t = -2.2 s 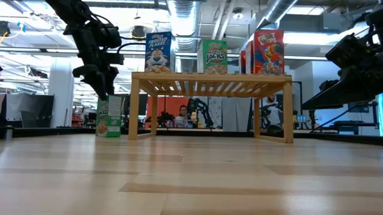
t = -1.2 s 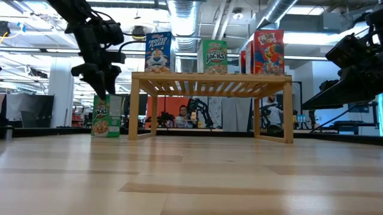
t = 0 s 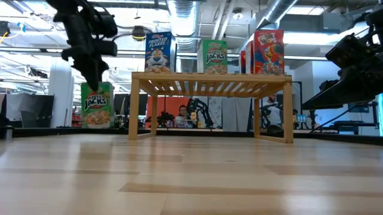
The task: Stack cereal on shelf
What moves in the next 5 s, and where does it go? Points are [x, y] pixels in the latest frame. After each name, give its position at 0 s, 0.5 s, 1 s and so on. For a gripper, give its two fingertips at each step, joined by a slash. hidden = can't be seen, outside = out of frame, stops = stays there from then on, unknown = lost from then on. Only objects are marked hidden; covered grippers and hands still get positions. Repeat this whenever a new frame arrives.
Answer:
green Apple Jacks cereal box: [98, 106] [98, 78] [102, 45] [130, 25] [164, 45] [178, 85] [183, 106] [186, 110] stops
robot's left gripper: [100, 88]/[96, 88] [96, 64]/[93, 63] [96, 34]/[94, 29] [126, 11]/[123, 2] [166, 32]/[165, 26] [178, 75]/[176, 72] [181, 86]/[180, 84] [184, 78]/[181, 74] [158, 32]/[149, 19] [118, 48]/[101, 37] [106, 66]/[88, 58]

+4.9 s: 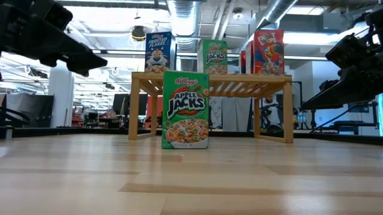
robot's left gripper: [108, 62]/[89, 53] [104, 72]/[84, 66] [101, 61]/[81, 53] [100, 66]/[81, 59] stops
robot's right gripper: [300, 114]/[291, 116] [300, 114]/[291, 116] [300, 114]/[291, 116] [300, 114]/[291, 116] [300, 114]/[291, 116] [291, 83]/[282, 89] outside/[269, 1] outside/[240, 7] [210, 6]/[208, 17] [187, 40]/[188, 49] [180, 59]/[180, 66]

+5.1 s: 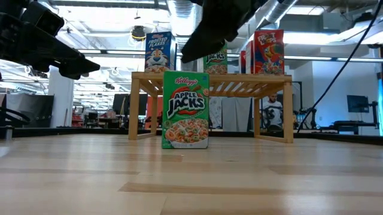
green Apple Jacks cereal box: [186, 110] [186, 110] [186, 110] [186, 110] [187, 108] [196, 90] [210, 43] [212, 39] [213, 47] [214, 50] [214, 51]
robot's right gripper: [181, 61]/[180, 68] [182, 62]/[181, 69] [178, 81]/[178, 83] [186, 90]/[186, 92] [189, 95]/[188, 95] [198, 73]/[196, 76] [210, 28]/[208, 33] [219, 24]/[219, 28] [215, 39]/[214, 42] [214, 41]/[214, 45] [214, 43]/[214, 47]

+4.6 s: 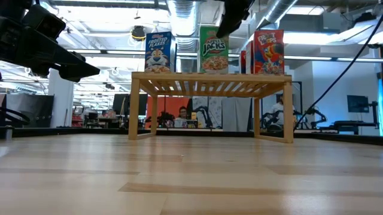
robot's right gripper: [215, 42]/[214, 46] [215, 41]/[214, 45] [220, 26]/[219, 31] [252, 1]/[246, 11] [284, 9]/[274, 20] [287, 47]/[278, 57] [286, 73]/[278, 83] [288, 86]/[280, 95] [292, 100]/[285, 108] stops

